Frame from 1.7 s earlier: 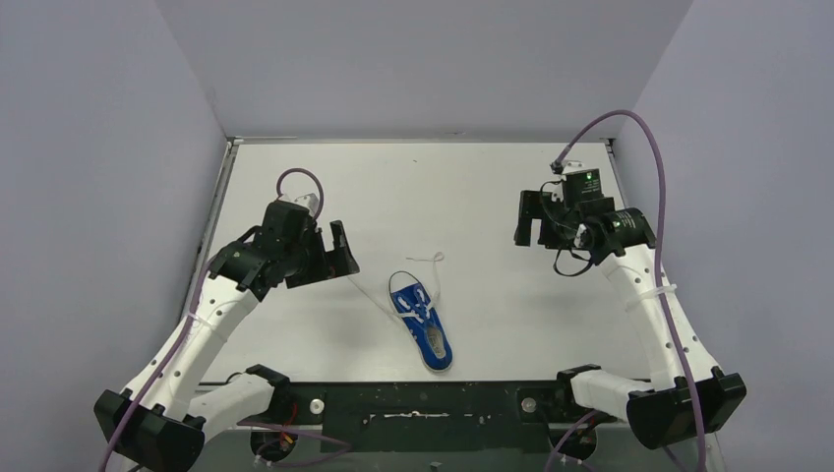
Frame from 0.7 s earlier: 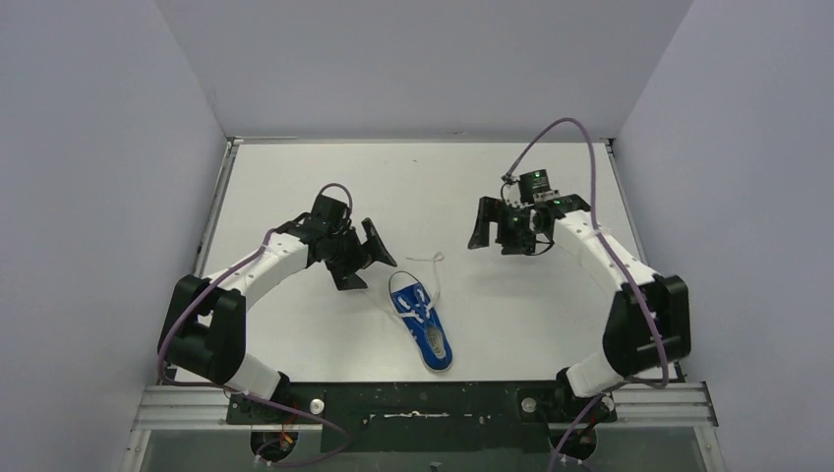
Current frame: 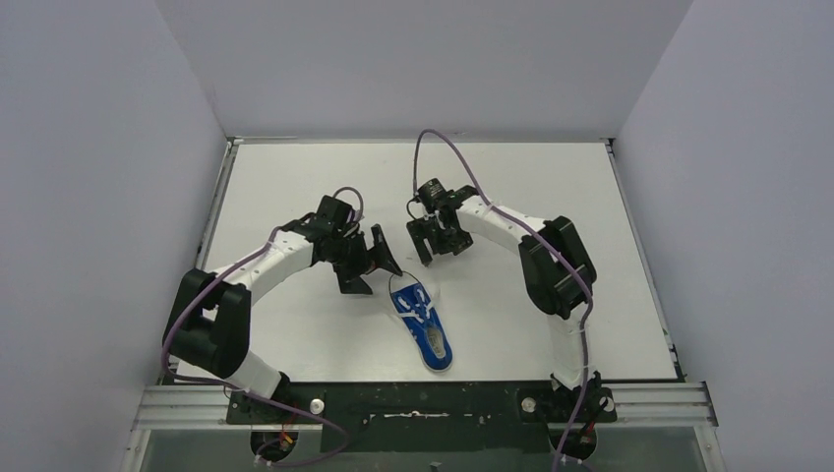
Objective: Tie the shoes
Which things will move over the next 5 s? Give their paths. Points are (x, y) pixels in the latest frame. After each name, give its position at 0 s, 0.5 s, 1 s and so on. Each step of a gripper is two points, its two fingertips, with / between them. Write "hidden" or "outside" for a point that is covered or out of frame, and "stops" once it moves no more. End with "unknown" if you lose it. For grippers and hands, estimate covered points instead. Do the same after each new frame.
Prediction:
robot's left gripper: (372, 291)/(401, 274) (386, 301)/(413, 283) (408, 285)/(435, 273) (384, 293)/(404, 305) (405, 301)/(408, 305) (417, 292)/(418, 292) (427, 295)/(428, 296) (436, 291)/(438, 293) (443, 291)/(447, 295) (450, 289)/(451, 290) (441, 293)/(442, 294)
robot's right gripper: (427, 264)/(455, 253) (453, 263)/(455, 262) (474, 256)/(476, 256) (475, 253)/(478, 253) (485, 255)/(488, 254) (477, 257)/(479, 257) (448, 234)/(450, 235) (443, 225)/(445, 227) (443, 227)/(445, 228) (443, 228)/(445, 230) (409, 243)/(411, 245)

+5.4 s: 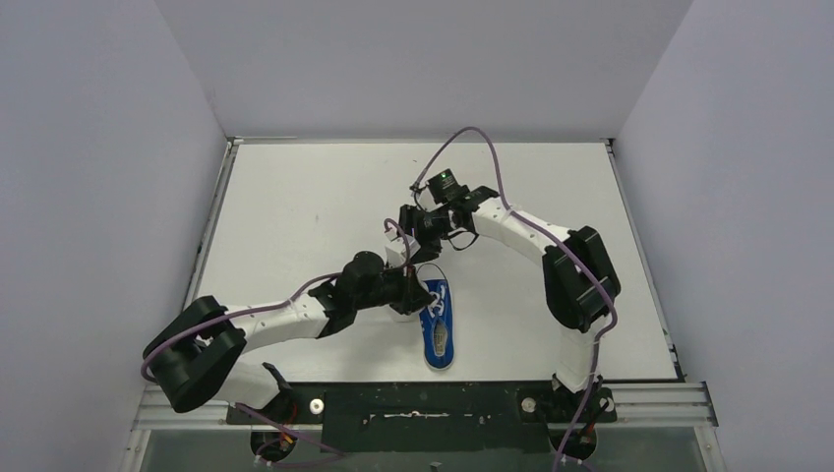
robot's left gripper: (433, 298)/(434, 298) (430, 292)/(431, 292) (436, 292)/(437, 292) (437, 289)/(438, 289) (433, 283)/(434, 283) (433, 289)/(434, 289) (431, 282)/(431, 281) stops
robot's right gripper: (390, 259)/(403, 263) (450, 273)/(476, 276) (435, 312)/(457, 311) (432, 337)/(454, 334) (455, 321)/(481, 315) (411, 314)/(429, 309) (400, 309)/(415, 306) (392, 304)/(408, 299) (416, 306)/(418, 305) (450, 284)/(453, 282) (447, 269)/(449, 266)

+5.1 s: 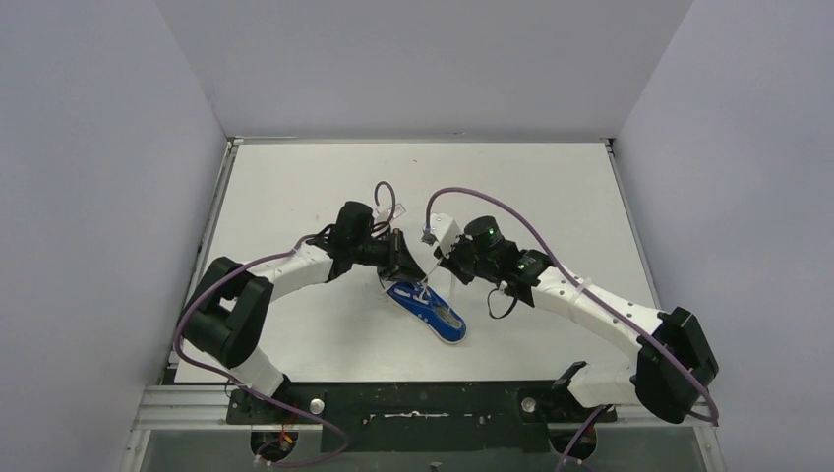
robot's left gripper: (426, 279)/(426, 278) (425, 271)/(426, 271) (404, 281)/(414, 277) (382, 277)/(404, 272) (408, 246)/(430, 249) (407, 284)/(417, 286) (404, 298)/(415, 300) (402, 310)/(414, 312) (413, 317)/(419, 318) (408, 306)/(408, 306) (420, 267)/(421, 267)
robot's right gripper: (444, 263)/(446, 260) (443, 251)/(445, 248) (431, 241)/(432, 238) (444, 259)/(445, 257) (448, 292)/(450, 291) (435, 305)/(437, 304) (433, 285)/(434, 283) (430, 275)/(431, 273) (431, 274)/(432, 271) (431, 267)/(432, 265) (424, 264)/(424, 261)

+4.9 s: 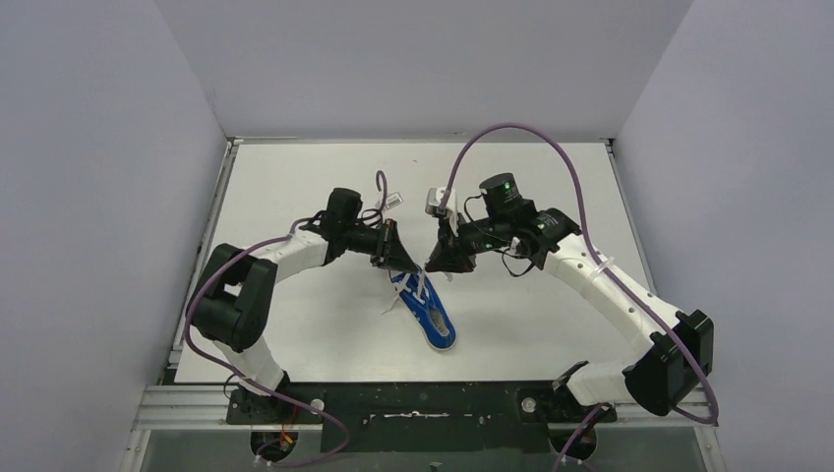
robot's left gripper: (418, 270)/(419, 270) (425, 267)/(426, 266) (427, 266)/(427, 265) (430, 276)/(431, 276) (425, 274)/(425, 274) (427, 274)/(427, 274) (422, 278)/(423, 277) (417, 271)/(420, 271) (415, 277)/(419, 278) (416, 280)/(425, 283) (419, 292)/(419, 292)
robot's right gripper: (426, 267)/(426, 264) (427, 243)/(428, 241) (434, 234)/(435, 232) (432, 231)/(433, 229) (422, 241)/(424, 241) (405, 265)/(406, 266) (408, 283)/(409, 284) (409, 281)/(409, 282) (412, 281)/(412, 283) (415, 286)/(416, 287) (420, 289)/(423, 291)

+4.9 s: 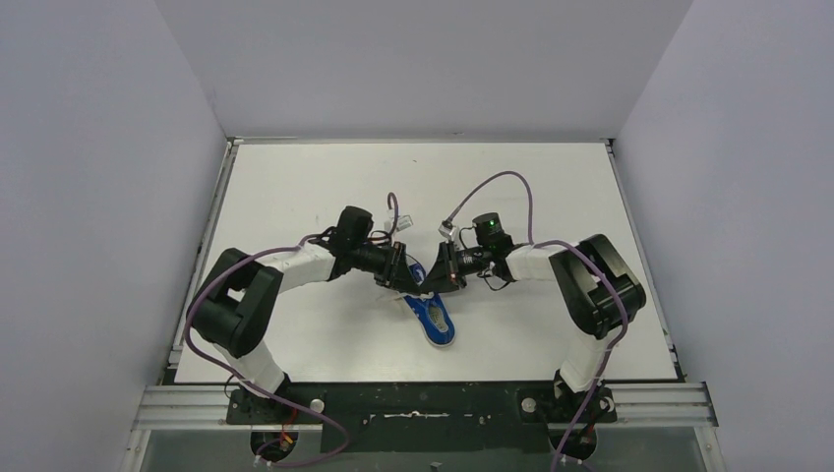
robot's left gripper: (419, 291)/(421, 291) (417, 293)/(417, 293) (417, 285)/(417, 285) (417, 285)/(417, 285) (415, 274)/(417, 274) (420, 263)/(430, 265) (427, 278)/(432, 278) (432, 278)/(432, 278) stops
robot's right gripper: (419, 290)/(420, 291) (427, 279)/(441, 275) (426, 299)/(431, 276) (422, 285)/(423, 278) (424, 289)/(424, 287) (427, 286)/(427, 285) (430, 283)/(431, 282) (432, 277)/(434, 275) (435, 284)/(445, 276) (425, 280)/(435, 275) (431, 281)/(433, 281)

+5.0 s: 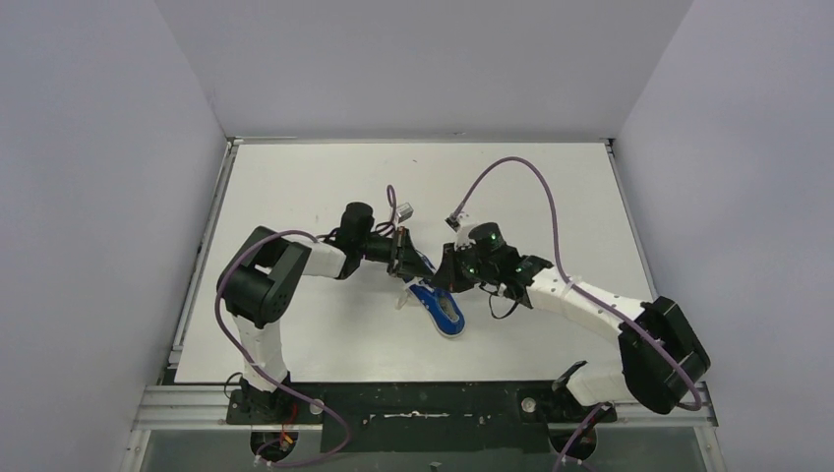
robot's left gripper: (433, 275)/(433, 275) (431, 276)/(432, 275) (430, 274)/(430, 274) (430, 274)/(431, 273) (430, 274)/(430, 274) (416, 279)/(424, 278) (412, 301)/(413, 301) (401, 309)/(402, 309) (396, 307)/(397, 307) (411, 294)/(421, 297) (412, 297)/(413, 297)
robot's right gripper: (433, 282)/(435, 281) (435, 306)/(442, 308) (436, 296)/(451, 291) (430, 295)/(443, 294) (439, 298)/(443, 297) (445, 296)/(448, 295) (461, 277)/(464, 277) (491, 255)/(494, 254) (494, 269)/(497, 268) (486, 276)/(511, 272) (492, 286)/(495, 286)

